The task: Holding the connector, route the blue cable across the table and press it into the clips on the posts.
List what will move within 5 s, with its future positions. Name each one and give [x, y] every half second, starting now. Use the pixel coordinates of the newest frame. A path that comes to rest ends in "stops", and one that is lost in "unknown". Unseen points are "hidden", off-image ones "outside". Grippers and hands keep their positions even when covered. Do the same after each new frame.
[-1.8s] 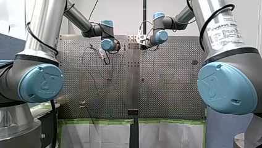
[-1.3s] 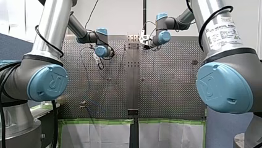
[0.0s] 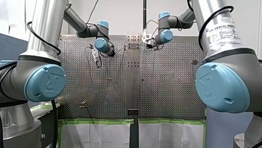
robot's left gripper: [113, 52] [117, 49] [120, 35] [128, 35] [140, 37] [137, 43] [134, 38] [134, 44] [134, 40] [134, 49] [135, 49]
robot's right gripper: [148, 46] [148, 41] stops

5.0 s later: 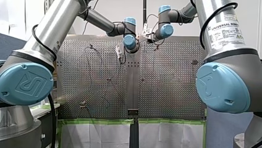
thin blue cable with connector: [115, 74] [115, 74] [115, 75] [114, 76] [114, 78] [114, 79] [114, 79] [114, 79] [114, 79] [114, 78] [115, 77]
robot's left gripper: [135, 49] [134, 50] [133, 50] [134, 60] [134, 76] [135, 78] [138, 80] [138, 80] [138, 80] [137, 82] [136, 78]
robot's right gripper: [149, 40] [148, 45] [149, 54] [152, 60] [154, 69] [155, 76] [157, 79] [159, 80] [159, 80] [160, 80] [162, 79]

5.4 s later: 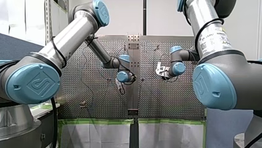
robot's left gripper: [134, 78] [133, 80] [134, 77] [144, 75] [154, 70] [154, 77] [156, 75] [153, 79] [153, 75] [154, 81] [154, 80]
robot's right gripper: [163, 77] [166, 78] [167, 73] stops

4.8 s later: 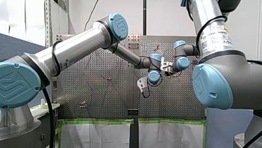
thin blue cable with connector: [117, 73] [117, 72] [117, 71] [117, 68] [117, 66] [118, 65] stops
robot's left gripper: [154, 80] [154, 80] [154, 74] [153, 65] [151, 56] [152, 48] [152, 50] [155, 48] [153, 50] [152, 48] [153, 51]
robot's right gripper: [166, 73] [166, 72] [165, 63] [166, 53] [167, 48] [168, 47] [169, 44] [169, 43] [170, 46] [172, 46] [172, 46]

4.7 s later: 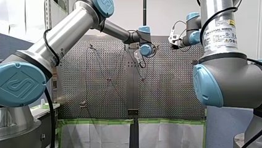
robot's left gripper: [152, 49] [153, 52] [152, 52] [155, 47] [155, 38] [148, 30] [144, 33] [142, 39] [140, 45] [137, 52] [134, 61]

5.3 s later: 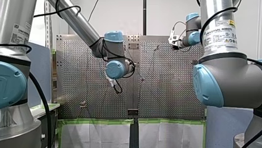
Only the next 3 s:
robot's left gripper: [132, 65] [121, 74] [118, 76] stops

